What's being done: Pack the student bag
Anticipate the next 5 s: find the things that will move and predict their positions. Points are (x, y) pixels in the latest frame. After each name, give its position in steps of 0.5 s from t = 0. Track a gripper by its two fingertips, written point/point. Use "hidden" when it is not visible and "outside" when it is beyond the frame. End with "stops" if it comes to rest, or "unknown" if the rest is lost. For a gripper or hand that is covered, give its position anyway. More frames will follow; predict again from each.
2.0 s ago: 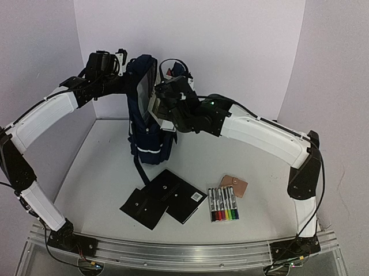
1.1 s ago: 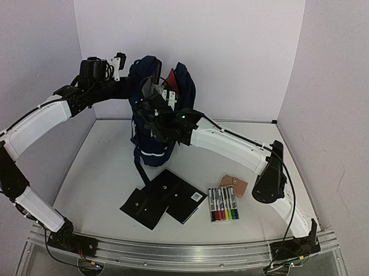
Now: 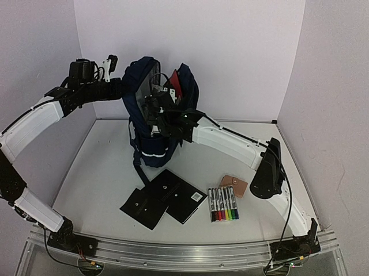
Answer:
navy backpack: (159, 111) (158, 111) (153, 111) stops
white book with coffee cover: (156, 112) (154, 110) (150, 108) (147, 107) (144, 108) (146, 109) stops
red folder: (174, 95) (172, 95) (169, 96) (167, 96) (167, 96) hidden (167, 96) stops
robot's left gripper: (129, 88)/(129, 87) (127, 88)/(128, 87) (118, 87)/(118, 86) (117, 87)/(118, 87) (117, 87)/(118, 87) (117, 88)/(118, 87) stops
robot's right gripper: (157, 111)/(167, 113) (147, 114)/(162, 116) (150, 88)/(176, 90) (149, 97)/(165, 97) (144, 114)/(148, 114) (142, 108)/(156, 107) (144, 94)/(152, 94) (140, 111)/(148, 109) (143, 93)/(155, 93) (139, 149)/(148, 148) (138, 143)/(146, 142)

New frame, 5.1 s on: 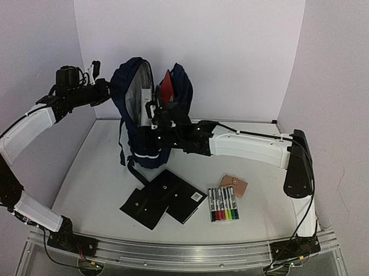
navy backpack: (151, 112) (151, 112) (152, 112) (153, 112) (154, 112) (160, 112) (173, 115) (172, 132) (172, 144) stops
white book with coffee cover: (146, 110) (147, 110) (148, 110) (149, 109) (149, 109) (158, 108) (175, 112) (181, 142) (185, 165) stops
red folder: (167, 96) (167, 96) (167, 96) (168, 96) (168, 96) (176, 102) (191, 114) hidden hidden hidden hidden
robot's left gripper: (119, 89)/(120, 89) (120, 89)/(120, 89) (121, 90)/(122, 89) (123, 90)/(124, 90) (118, 99)/(127, 95) (125, 143)/(139, 141) (132, 148)/(144, 147) (133, 140)/(142, 140) (120, 143)/(130, 136) (130, 139)/(141, 133) (152, 131)/(167, 139)
robot's right gripper: (136, 138)/(144, 137) (140, 134)/(148, 134) (145, 141)/(153, 141) (146, 138)/(151, 138) (147, 139)/(147, 139) (146, 135)/(146, 135) (146, 131)/(146, 131) (146, 146)/(146, 146) (151, 155)/(156, 155) (148, 186)/(161, 182) (174, 198)/(188, 191)

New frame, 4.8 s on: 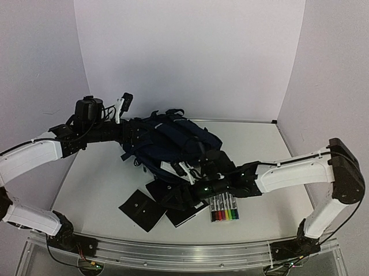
navy backpack: (171, 144) (170, 144) (170, 144) (168, 144) (165, 142) (163, 141) (162, 140) stops
white book with coffee cover: (183, 167) (185, 167) (186, 167) (185, 169) (182, 173) (179, 177) (175, 171) (171, 165) (166, 161) (163, 163) (158, 160)
red folder: hidden hidden hidden hidden hidden (186, 143) (183, 142) (181, 141) (179, 140) stops
robot's left gripper: (139, 128)/(152, 131) (180, 133)/(197, 150) (194, 143)/(205, 160) (195, 138)/(196, 140) (181, 116)/(183, 117) (181, 116)/(183, 117) (175, 107)/(177, 109) (174, 106)/(176, 107) stops
robot's right gripper: (163, 202)/(176, 196) (211, 152)/(226, 155) (227, 163)/(242, 171) (217, 163)/(227, 174) (197, 171)/(207, 183) (187, 171)/(190, 176) (198, 158)/(198, 161) (186, 148)/(188, 151) (178, 155)/(179, 158) (175, 159)/(176, 161) (170, 155)/(171, 158)

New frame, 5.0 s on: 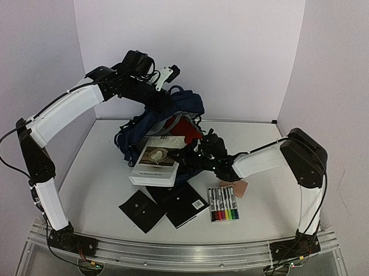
navy backpack: (161, 137) (163, 139) (164, 141) (166, 141) (165, 139) (163, 138) (160, 137) (158, 137) (156, 139) (151, 145) (154, 143)
white book with coffee cover: (158, 160) (156, 148) (163, 138) (163, 135) (162, 137) (160, 138) (155, 137) (151, 136) (148, 138) (143, 143) (149, 142)
red folder: (178, 142) (175, 152) (175, 159) (174, 159) (174, 156) (173, 154) (171, 153) (170, 152) (169, 153) (165, 155) (169, 151)
grey book: (157, 144) hidden (164, 145) (166, 144) (168, 142) (166, 141) (163, 140) (162, 139) (161, 141) (156, 146) (159, 144)
large black notebook with barcode: (177, 199) (177, 199) (177, 206) stops
robot's left gripper: (172, 103)/(174, 105) (172, 105)/(174, 106) (172, 104)/(174, 105) (174, 104)/(176, 105) (166, 101)/(168, 101) (161, 98)/(162, 98) (165, 102)/(167, 102) (165, 104)/(166, 104) (155, 100)/(156, 100) (147, 118)/(149, 118) (148, 116)/(149, 117)
robot's right gripper: (170, 155)/(171, 158) (169, 145)/(170, 147) (175, 136)/(175, 138) (171, 132)/(172, 135) (183, 126)/(191, 138) (183, 140)/(194, 151) (164, 140)/(169, 144) (157, 137)/(166, 141) (195, 130)/(207, 136) (201, 133)/(207, 137) (186, 140)/(190, 142)

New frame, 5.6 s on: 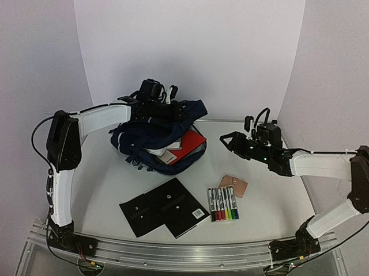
navy backpack: (160, 139) (162, 139) (163, 139) (163, 139) (163, 139) (164, 139) (175, 138) (184, 137) stops
white book with coffee cover: (159, 140) hidden hidden hidden hidden hidden hidden (182, 145) stops
red folder: (178, 144) (175, 147) (175, 147) (175, 147) (175, 147) (176, 147) (187, 146) (196, 145) stops
robot's left gripper: (185, 116)/(188, 115) (146, 129)/(162, 128) (115, 163)/(133, 158) (122, 163)/(134, 160) (130, 163)/(135, 162) (126, 156)/(131, 156) (141, 155)/(151, 157) (149, 161)/(162, 163) (158, 158)/(161, 159) (157, 156)/(166, 158) (163, 157)/(173, 162)
robot's right gripper: (221, 139)/(229, 144) (221, 141)/(231, 147) (193, 147)/(205, 157) (186, 145)/(193, 152) (187, 146)/(190, 148) (191, 146)/(192, 148) (215, 137)/(217, 138) stops

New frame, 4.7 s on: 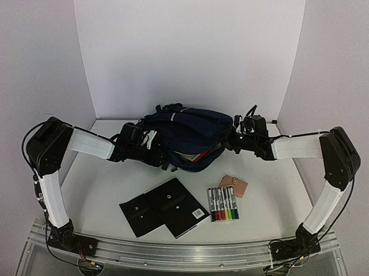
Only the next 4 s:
navy backpack: (184, 137) (184, 137) (185, 138) (186, 139) (190, 138) (193, 136) (195, 135) (196, 134) (198, 133)
white book with coffee cover: (182, 145) (182, 145) (183, 145) (185, 146) (189, 144) (193, 142) hidden hidden hidden
red folder: (196, 145) (196, 145) (197, 146) (200, 147) (204, 146) (208, 144) hidden hidden hidden
robot's left gripper: (160, 156)/(170, 160) (165, 159)/(174, 162) (166, 149)/(167, 150) (163, 121)/(163, 121) (146, 119)/(154, 123) (136, 138)/(154, 140) (143, 142)/(159, 145) (150, 142)/(155, 143) (155, 144)/(157, 145)
robot's right gripper: (216, 136)/(217, 138) (216, 137)/(218, 138) (218, 138)/(219, 139) (220, 138)/(222, 139) (227, 135)/(229, 136) (230, 124)/(236, 128) (230, 122)/(241, 129) (204, 148)/(211, 151) (186, 152)/(190, 154)

